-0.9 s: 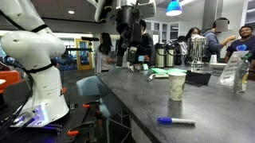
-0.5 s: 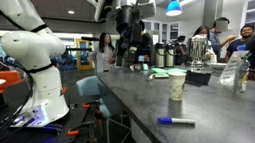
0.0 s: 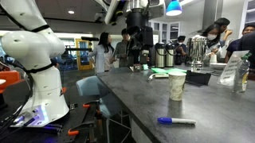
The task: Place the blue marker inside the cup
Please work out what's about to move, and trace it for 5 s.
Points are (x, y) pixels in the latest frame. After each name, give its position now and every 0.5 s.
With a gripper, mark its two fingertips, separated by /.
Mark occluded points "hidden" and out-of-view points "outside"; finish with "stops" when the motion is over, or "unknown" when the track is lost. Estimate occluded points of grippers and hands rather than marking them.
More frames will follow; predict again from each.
blue marker: (177, 121) (177, 121) (177, 121) (177, 121) (177, 121) (177, 121) (177, 122) (183, 119) (190, 96) (189, 78) (181, 72)
gripper: (143, 64)/(131, 66) (168, 83)/(155, 78) (188, 109)/(170, 98) (188, 126)/(170, 111) (192, 127)/(175, 112) (194, 130)/(181, 116) (193, 129)/(187, 122) (200, 124)/(196, 121) (202, 91)/(197, 90) (199, 69)/(194, 69) (186, 64)/(181, 64)

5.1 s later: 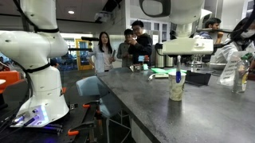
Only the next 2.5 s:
blue marker: (178, 70) (168, 62) (169, 62) (173, 65) (175, 70) hidden
gripper: (181, 62)/(177, 62) (168, 53)/(164, 54) (169, 52)/(166, 53) (173, 56)/(170, 56) (176, 60)/(173, 60) (182, 60)/(171, 61)

